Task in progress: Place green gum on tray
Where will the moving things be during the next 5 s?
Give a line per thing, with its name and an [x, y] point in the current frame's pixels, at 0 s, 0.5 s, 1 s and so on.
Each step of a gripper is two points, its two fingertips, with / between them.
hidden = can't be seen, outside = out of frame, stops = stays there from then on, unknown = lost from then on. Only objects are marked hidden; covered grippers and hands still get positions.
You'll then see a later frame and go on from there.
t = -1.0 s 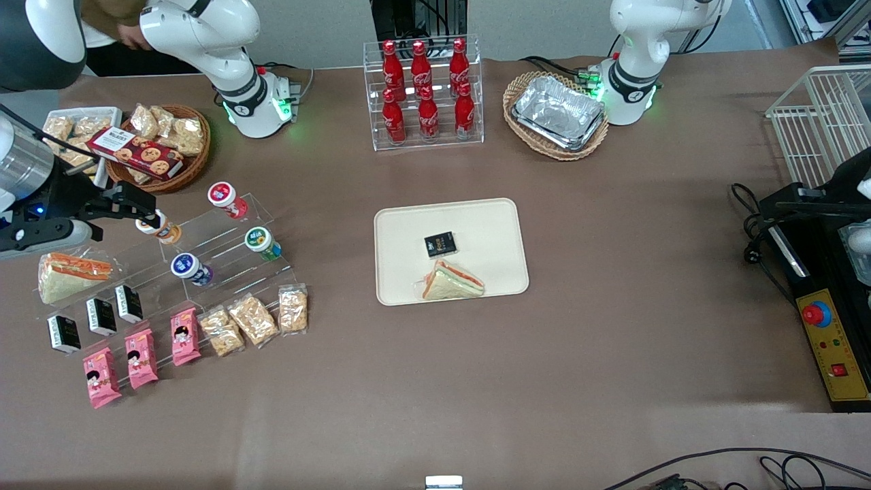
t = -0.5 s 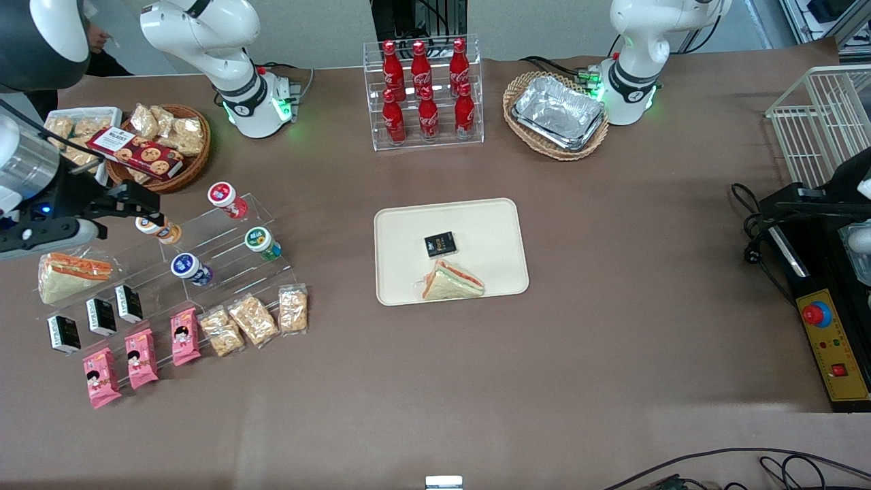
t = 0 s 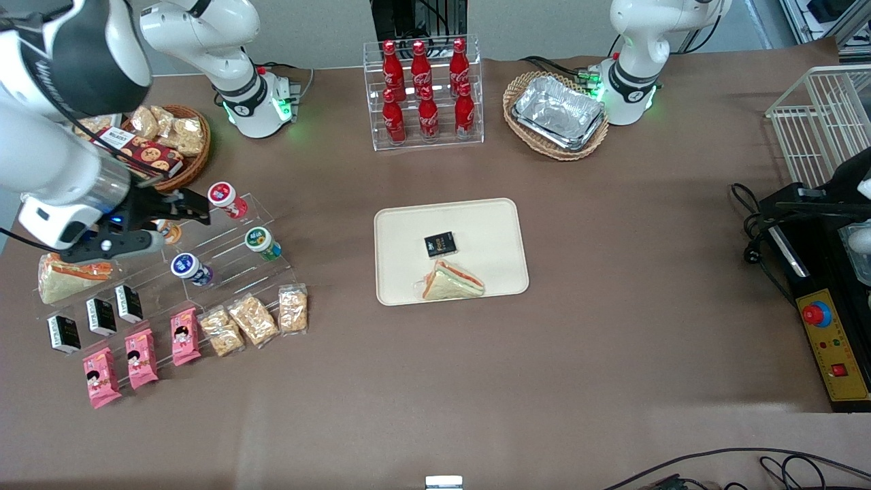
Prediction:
green gum bottle with white lid: [263, 244] [263, 244] [263, 244] [263, 244] [265, 244] [267, 245] [255, 240] [210, 212] [253, 197] [353, 204] [396, 217]
gripper: [160, 230]/[208, 220] [208, 240]/[251, 233] [231, 241]/[269, 234] [241, 241]/[278, 233] [247, 241]/[276, 236] [251, 241]/[274, 237] [236, 237]/[262, 232] [186, 205]/[217, 199] [236, 181]/[267, 179] [350, 182]/[378, 185] [383, 209]/[406, 213]

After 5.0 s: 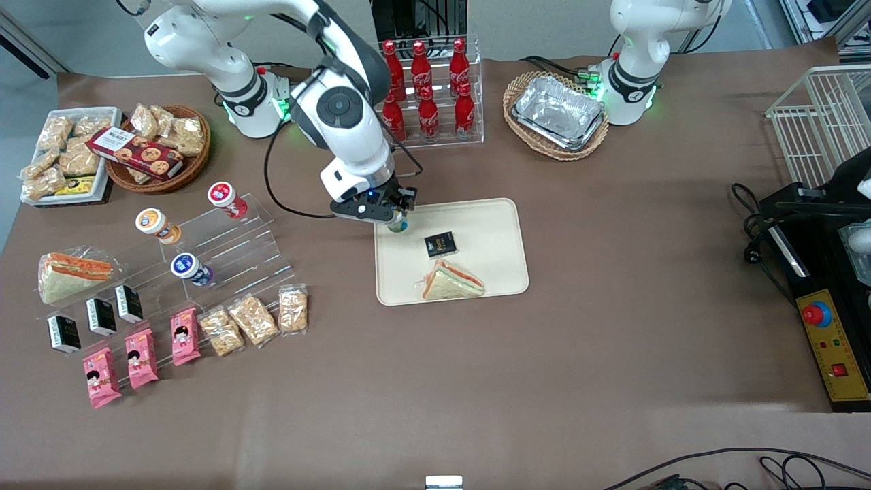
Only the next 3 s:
gripper: [383, 210]/[406, 213] [389, 214]/[410, 217] [389, 217]/[414, 222] [387, 215]/[420, 221] [348, 194]/[389, 201] [239, 189]/[288, 187] [115, 218]/[164, 210]

